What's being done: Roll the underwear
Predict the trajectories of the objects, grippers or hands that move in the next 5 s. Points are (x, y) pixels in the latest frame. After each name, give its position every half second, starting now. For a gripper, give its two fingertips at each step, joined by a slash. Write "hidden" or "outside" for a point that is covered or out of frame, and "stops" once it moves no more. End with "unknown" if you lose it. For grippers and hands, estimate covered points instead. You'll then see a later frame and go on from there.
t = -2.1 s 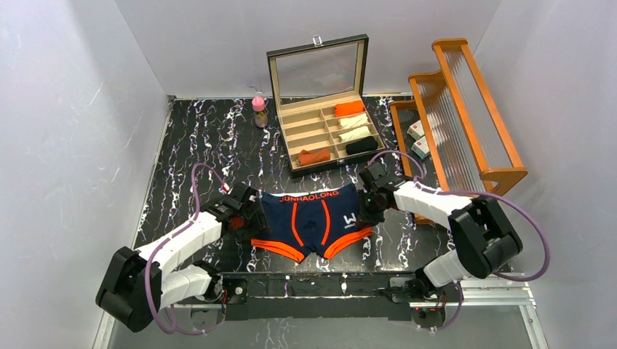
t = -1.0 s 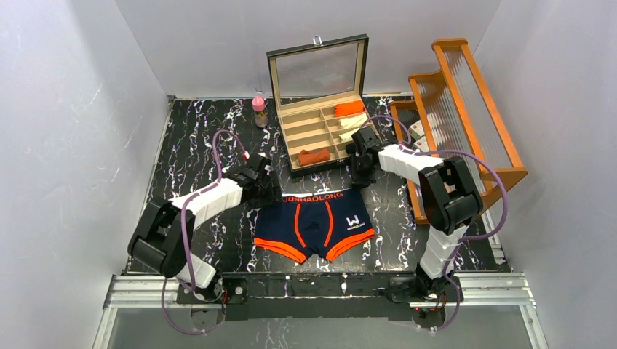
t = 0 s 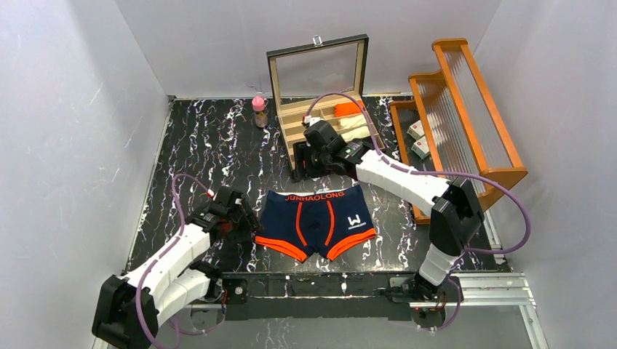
navy underwear with orange trim: (315, 223) (315, 223) (315, 223) (313, 223) (310, 222) (311, 219) (314, 216) (316, 212) (321, 209) (327, 209) (330, 209)
robot's left gripper: (246, 237)/(261, 227) (252, 241)/(261, 234) (259, 238)/(261, 236) (260, 238)/(261, 236) (256, 237)/(258, 235) (251, 225)/(253, 224) (266, 214)/(268, 213) (309, 218)/(311, 217) (333, 215)/(335, 214) (348, 214)/(350, 213) (355, 218)/(358, 217)
robot's right gripper: (297, 174)/(313, 171) (284, 183)/(296, 182) (260, 195)/(270, 193) (265, 197)/(274, 195) (265, 193)/(265, 193) (260, 187)/(260, 187) (278, 170)/(278, 170) (305, 175)/(305, 175) (322, 172)/(322, 172) (334, 175)/(334, 175) (345, 178)/(345, 178)

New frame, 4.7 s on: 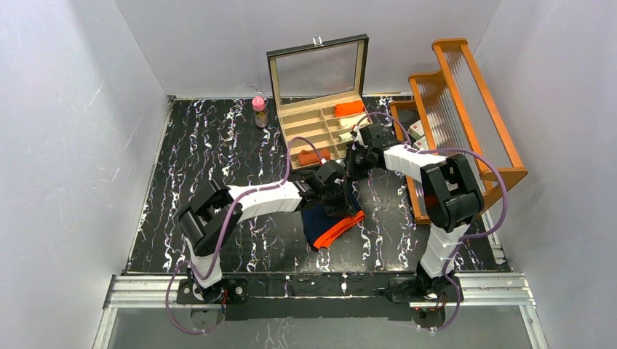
robot's left gripper: (354, 215)/(356, 214) (354, 219)/(368, 217) (315, 216)/(338, 213) (287, 232)/(312, 227) (268, 225)/(294, 218) (277, 220)/(302, 217) (276, 226)/(301, 224) (275, 230)/(298, 228) stops
robot's right gripper: (339, 180)/(339, 180) (344, 175)/(350, 177) (349, 179)/(364, 182) (353, 211)/(362, 214) (337, 243)/(343, 246) (340, 203)/(353, 210) (347, 201)/(361, 210) (358, 211)/(362, 214) (354, 210)/(360, 214) (360, 210)/(360, 210) (364, 208)/(364, 208)

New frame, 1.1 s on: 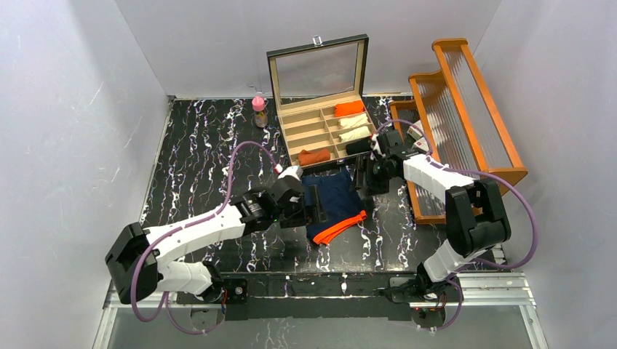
robot's left gripper: (303, 220)/(327, 217) (285, 231)/(310, 226) (266, 223)/(292, 216) (279, 223)/(303, 220) (276, 228)/(300, 226) (275, 231)/(298, 229) (275, 232)/(297, 230) (274, 234)/(295, 232) (281, 232)/(298, 229) (291, 236)/(298, 235) (293, 235)/(298, 235)
robot's right gripper: (350, 190)/(365, 193) (354, 215)/(359, 217) (332, 241)/(345, 246) (345, 200)/(358, 209) (348, 202)/(361, 211) (358, 212)/(362, 214) (354, 210)/(359, 213) (362, 208)/(362, 208) stops

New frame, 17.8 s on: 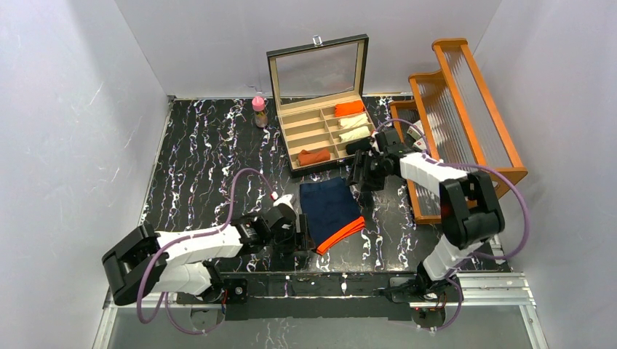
navy underwear with orange trim: (331, 212) (331, 212) (332, 212) (331, 211) (330, 210) (328, 210) (322, 214) (317, 217) (310, 220) (308, 225) (309, 228)
robot's left gripper: (295, 246)/(314, 245) (284, 227)/(306, 223) (287, 212)/(308, 207) (289, 213)/(305, 209) (288, 212)/(302, 208) (281, 206)/(295, 200) (294, 205)/(304, 201) (302, 202)/(307, 200) (300, 205)/(304, 202) (293, 206)/(298, 203) (283, 201)/(291, 197)
robot's right gripper: (346, 185)/(361, 189) (345, 187)/(354, 190) (351, 206)/(361, 209) (356, 211)/(358, 212) (358, 207)/(358, 207) (349, 202)/(349, 202) (338, 210)/(338, 210) (326, 212)/(326, 212) (311, 214)/(311, 214) (303, 222)/(303, 222) (309, 217)/(309, 217)

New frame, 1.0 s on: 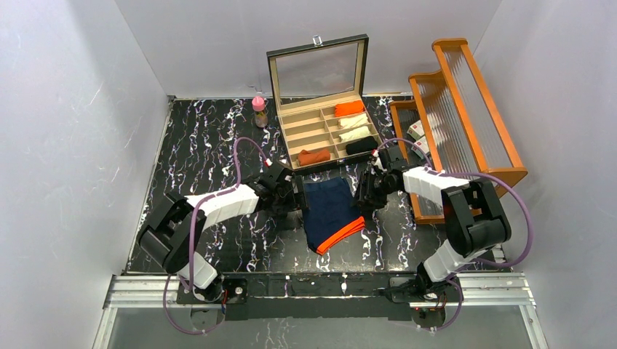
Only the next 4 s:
navy underwear with orange trim: (332, 212) (331, 211) (330, 210) (328, 210) (322, 214) (317, 217) (310, 220) (308, 225) (309, 228)
robot's left gripper: (287, 212)/(308, 207) (289, 213)/(305, 209) (288, 212)/(302, 208) (281, 206)/(295, 200) (294, 205)/(303, 201) (302, 202)/(307, 200) (300, 205)/(304, 202) (294, 205)/(299, 203) (283, 201)/(291, 197)
robot's right gripper: (351, 205)/(361, 208) (356, 211)/(358, 212) (358, 208)/(358, 208) (349, 201)/(349, 201) (338, 210)/(338, 210) (326, 212)/(326, 212) (312, 214)/(312, 214) (303, 222)/(303, 222) (309, 217)/(309, 217)

